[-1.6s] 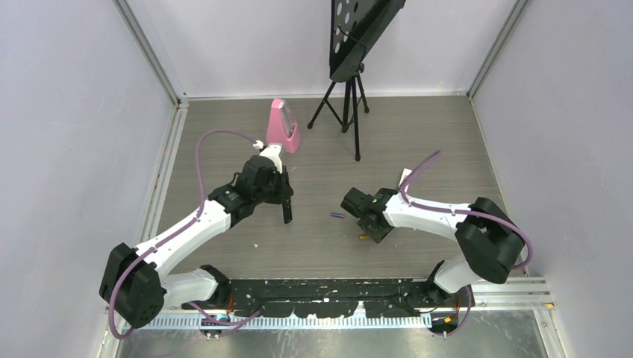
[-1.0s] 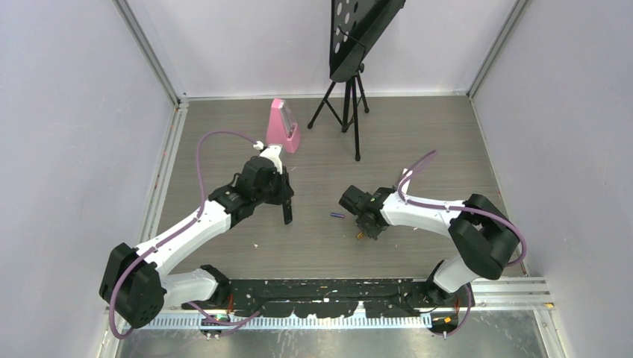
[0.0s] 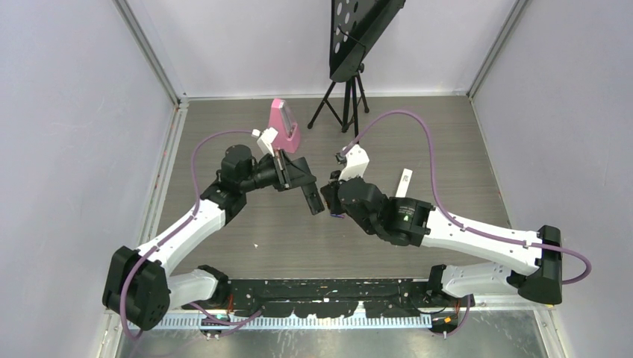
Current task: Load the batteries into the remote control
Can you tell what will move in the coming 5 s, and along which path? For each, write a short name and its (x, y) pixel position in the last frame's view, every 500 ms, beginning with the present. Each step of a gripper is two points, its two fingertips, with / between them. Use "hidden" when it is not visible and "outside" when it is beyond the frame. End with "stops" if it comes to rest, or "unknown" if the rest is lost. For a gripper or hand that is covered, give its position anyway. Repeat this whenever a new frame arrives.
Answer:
black remote control: (309, 186) (310, 184) (311, 182) (310, 181) (310, 181) (306, 181) (304, 182) (303, 181) (303, 181) (295, 186) (284, 193)
orange battery: hidden hidden (319, 205) hidden hidden hidden hidden hidden (318, 219) (322, 233) hidden
robot's left gripper: (314, 178)/(315, 178) (317, 177)/(319, 176) (317, 174)/(318, 173) (317, 173)/(318, 172) (314, 171)/(315, 169) (309, 169)/(310, 167) (306, 171)/(307, 169) (308, 171)/(308, 169) (307, 172)/(308, 170) (301, 176)/(302, 174) (285, 187)/(287, 186)
robot's right gripper: (324, 189)/(326, 188) (317, 190)/(318, 189) (315, 192)/(316, 191) (314, 194)/(316, 194) (313, 193)/(314, 193) (308, 190)/(309, 190) (306, 192)/(308, 191) (301, 194)/(306, 192) (297, 195)/(308, 192) (304, 203)/(315, 200) (325, 235)/(344, 230)

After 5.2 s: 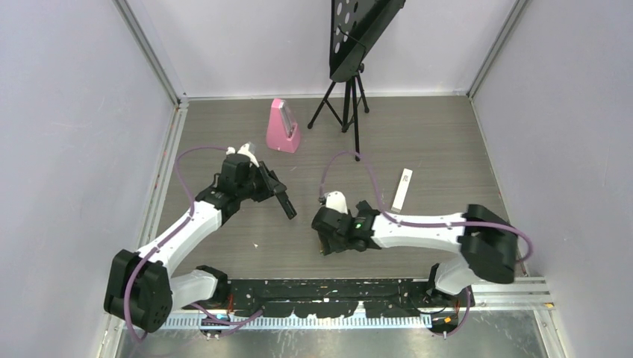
black remote control: (281, 195) (277, 198) (273, 207) (273, 213) (274, 219) (274, 217) (274, 215) (283, 205) (292, 196) (297, 190) (298, 187)
robot's left gripper: (281, 188)/(284, 187) (274, 190)/(277, 189) (273, 202)/(276, 200) (274, 214)/(277, 213) (275, 214)/(278, 213) (275, 211)/(278, 209) (274, 208)/(277, 207) (283, 199)/(286, 198) (299, 182)/(301, 181) stops
robot's right gripper: (326, 246)/(342, 240) (317, 241)/(331, 236) (336, 214)/(348, 211) (334, 216)/(344, 211) (338, 213)/(346, 210) (335, 206)/(346, 201) (336, 203)/(342, 200) (339, 202)/(340, 201) (302, 201)/(303, 200) (306, 204)/(307, 203) (305, 203)/(308, 202)

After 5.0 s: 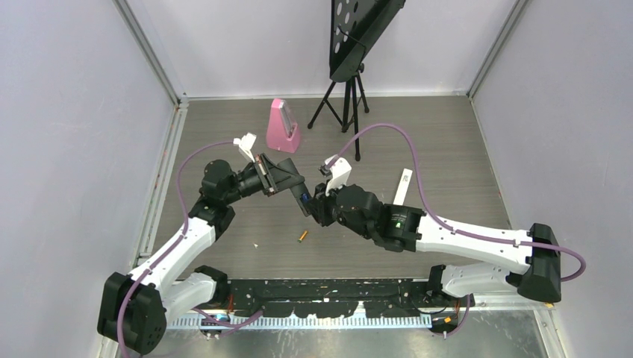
robot's right gripper: (305, 203)/(308, 201) (301, 206)/(309, 201) (300, 204)/(313, 196) (306, 195)/(314, 191) (304, 198)/(312, 193) (303, 199)/(306, 197) (302, 200)/(304, 198) (303, 203)/(305, 202) (301, 204)/(306, 201) (300, 197)/(317, 189) (305, 204)/(325, 197)

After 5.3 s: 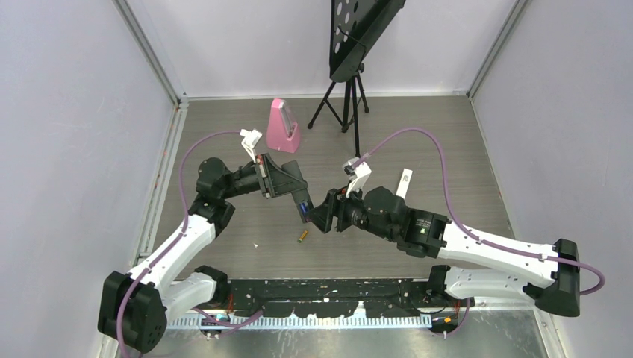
black remote control: (299, 191) (299, 192) (297, 190) (297, 190) (295, 188) (294, 186) (293, 190) (303, 204) (319, 212) (322, 216) (316, 215)
robot's left gripper: (306, 182)/(306, 183) (306, 183)/(306, 184) (305, 182)/(305, 182) (305, 181)/(305, 182) (304, 177)/(304, 178) (303, 176)/(304, 177) (301, 180)/(302, 180) (305, 202)/(307, 201) (324, 203)/(327, 203) (321, 211)/(324, 211) (321, 207)/(324, 208)
robot's right gripper: (306, 213)/(320, 206) (303, 211)/(313, 205) (302, 208)/(306, 205) (298, 208)/(312, 201) (309, 210)/(316, 206) (307, 209)/(310, 207) (306, 207)/(313, 205) (310, 213)/(323, 209) (326, 225)/(335, 223) (346, 229)/(358, 231) (354, 232)/(367, 236)

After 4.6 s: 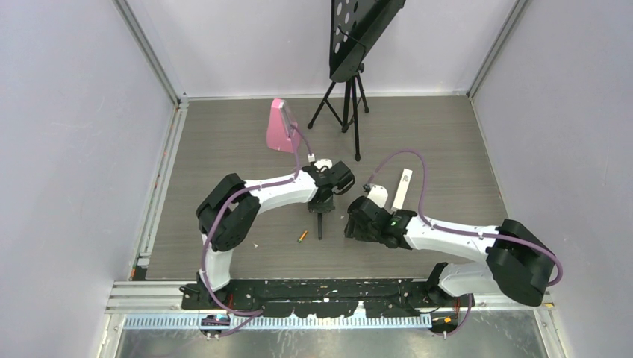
black remote control: (319, 216) (315, 214) (311, 209) (306, 198) (309, 198) (325, 191) (327, 186) stops
robot's left gripper: (318, 210)/(322, 210) (320, 208)/(324, 208) (303, 198)/(306, 198) (304, 188)/(308, 187) (311, 194)/(314, 194) (333, 181)/(335, 180) (337, 173)/(338, 172) stops
robot's right gripper: (347, 230)/(359, 232) (354, 231)/(367, 234) (357, 232)/(365, 233) (360, 228)/(368, 230) (363, 225)/(364, 225) (331, 205)/(332, 205) (333, 196)/(334, 196) (334, 194)/(335, 194) (332, 197)/(333, 196) (331, 200)/(335, 199) (329, 194)/(337, 193)

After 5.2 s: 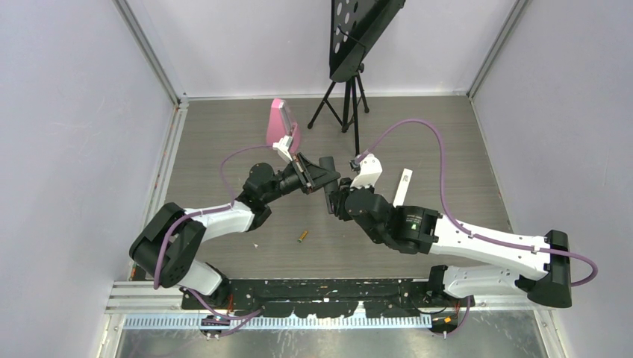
black remote control: (330, 185) (330, 185) (328, 183) (328, 183) (326, 188) (326, 189) (327, 193) (306, 194) (269, 197) (253, 201) (248, 200)
blue-purple battery: hidden hidden (329, 204) (328, 204) (325, 207) (324, 208) (326, 211) (305, 212) (272, 214) (257, 218) (253, 218)
robot's left gripper: (338, 174)/(339, 173) (338, 175)/(339, 173) (337, 173)/(338, 172) (337, 174)/(338, 172) (337, 178)/(337, 176) (337, 180)/(338, 179) (338, 184)/(339, 183) (318, 182)/(319, 182) (275, 184)/(278, 184) (254, 187)/(258, 187) (250, 187)/(254, 187)
robot's right gripper: (332, 195)/(338, 194) (332, 196)/(335, 195) (330, 196)/(331, 195) (329, 197)/(331, 197) (327, 203)/(327, 203) (327, 205)/(328, 205) (334, 203)/(341, 202) (347, 199)/(362, 201) (323, 220)/(339, 216) (304, 227)/(319, 219) (303, 225)/(317, 225)

